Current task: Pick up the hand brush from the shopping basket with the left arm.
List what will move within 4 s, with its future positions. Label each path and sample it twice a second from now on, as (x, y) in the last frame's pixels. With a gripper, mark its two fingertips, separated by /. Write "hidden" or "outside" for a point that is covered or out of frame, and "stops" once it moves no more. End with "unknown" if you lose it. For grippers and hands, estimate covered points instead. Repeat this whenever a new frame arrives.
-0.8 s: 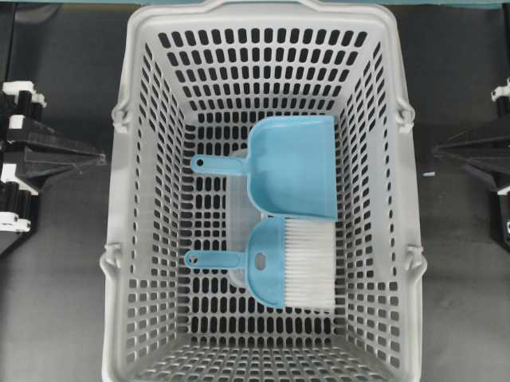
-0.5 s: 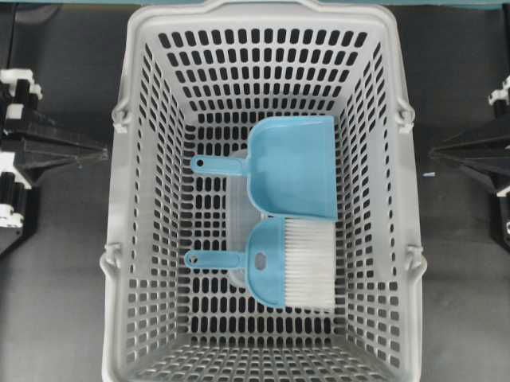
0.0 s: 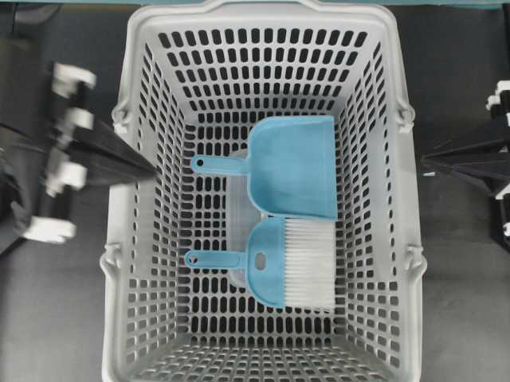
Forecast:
blue hand brush with white bristles: (271, 263) (271, 263) (271, 263) (271, 263) (271, 263) (271, 261) (273, 262) (249, 223) (247, 204)
blue dustpan: (278, 166) (278, 166) (278, 166) (278, 166) (278, 166) (277, 161) (276, 150) stops
robot's left gripper: (162, 174)/(161, 180) (211, 203)/(211, 210) (232, 209)/(231, 273) (221, 228)/(219, 286) (215, 230)/(213, 284) (215, 248)/(214, 267) (218, 250)/(217, 269) (218, 207)/(216, 231) (219, 185)/(217, 210)
robot's right gripper: (438, 169)/(437, 158) (441, 203)/(435, 136) (443, 200)/(437, 136) (443, 203)/(436, 138) (443, 205)/(436, 140) (442, 206)/(435, 142) (441, 209)/(434, 146) stops

